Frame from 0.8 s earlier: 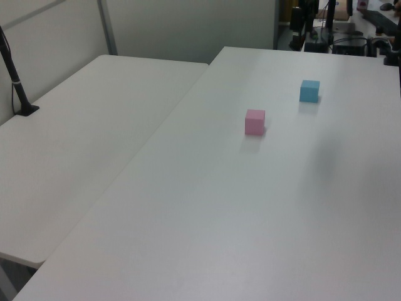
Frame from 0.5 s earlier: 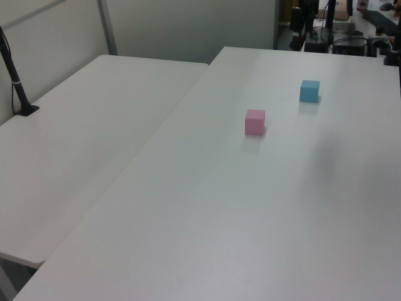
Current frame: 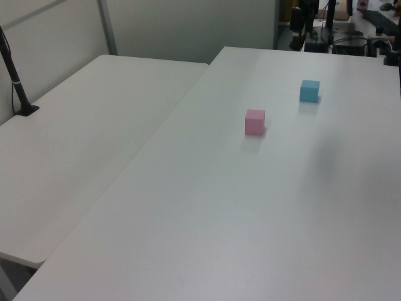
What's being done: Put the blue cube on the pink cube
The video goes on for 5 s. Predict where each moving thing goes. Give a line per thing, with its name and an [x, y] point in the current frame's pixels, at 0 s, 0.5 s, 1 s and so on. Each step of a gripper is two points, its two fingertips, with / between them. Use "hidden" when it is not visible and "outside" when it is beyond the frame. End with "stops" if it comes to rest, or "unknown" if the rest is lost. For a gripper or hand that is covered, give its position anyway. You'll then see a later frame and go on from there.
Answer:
gripper: [308, 33]/[297, 44] [309, 33]/[298, 44] [316, 29]/[308, 40] [326, 37]/[323, 48] [319, 69]/[313, 81] [315, 79]/[309, 90] [313, 83]/[309, 89] [312, 84]/[309, 89] [313, 79]/[305, 89] [310, 83]/[301, 93] [308, 93]/[301, 100]

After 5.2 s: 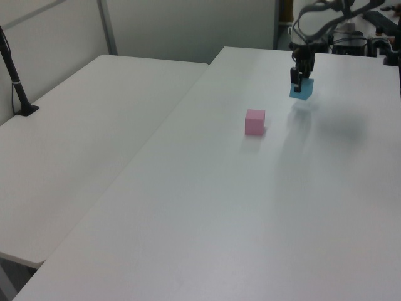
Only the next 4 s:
blue cube: [301, 88] [280, 76] [257, 95] [255, 103] [255, 106] stops
gripper: [305, 87]/[299, 94] [282, 73]/[276, 79] [260, 91]/[256, 99] [256, 101]/[252, 109] [258, 97]/[251, 110] [263, 71]/[252, 82] [298, 30]/[282, 39] [322, 14]/[305, 22] [320, 15]/[306, 24]

